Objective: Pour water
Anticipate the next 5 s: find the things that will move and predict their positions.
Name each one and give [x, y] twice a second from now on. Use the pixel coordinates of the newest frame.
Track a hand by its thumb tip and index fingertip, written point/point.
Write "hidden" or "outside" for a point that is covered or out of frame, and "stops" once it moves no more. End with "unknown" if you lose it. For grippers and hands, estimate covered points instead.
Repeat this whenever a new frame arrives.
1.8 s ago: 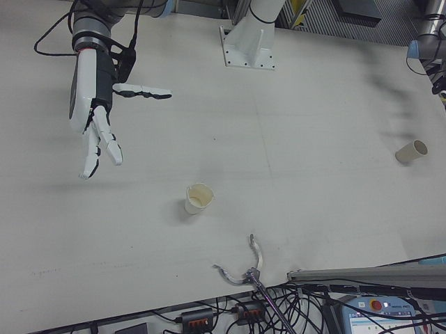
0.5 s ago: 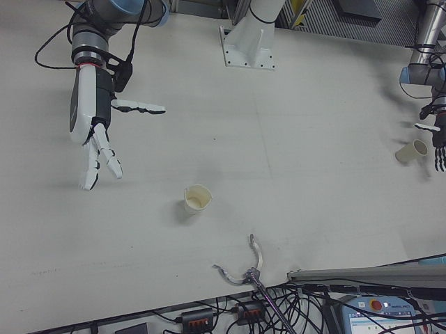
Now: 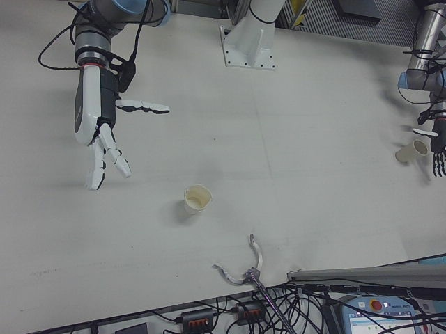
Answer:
left robot hand: [169, 110]/[129, 176] [173, 107]/[134, 175] [176, 106]/[137, 174] [177, 107]/[140, 174] [178, 107]/[141, 174] [178, 107]/[141, 174] [178, 107]/[141, 174] [177, 106]/[141, 174] [177, 106]/[141, 175] [178, 107]/[143, 176] [179, 108]/[145, 177]
right robot hand: [413, 130]/[445, 175] [411, 131]/[445, 172] [408, 131]/[442, 171] [405, 131]/[438, 171] [402, 131]/[434, 171] [404, 130]/[433, 172] [403, 131]/[432, 172] [400, 134]/[431, 173] [397, 138]/[430, 173] [400, 139]/[424, 167] [402, 140]/[418, 161]

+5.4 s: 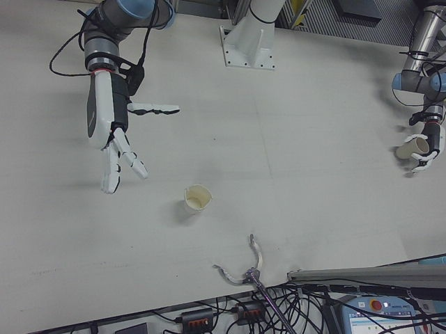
cream cup with spout: [198, 199] [198, 199] [198, 199] [198, 199] [198, 199] [198, 199] [198, 199] [199, 197] [199, 193] [201, 187] [206, 178]
left robot hand: [180, 109]/[146, 177] [176, 146]/[152, 205] [179, 162]/[160, 216] [183, 170]/[167, 221] [189, 173]/[174, 221] [195, 176]/[181, 221] [201, 179]/[189, 223] [207, 181]/[196, 220] [209, 181]/[201, 209] [212, 177]/[207, 201] [216, 168]/[212, 194]

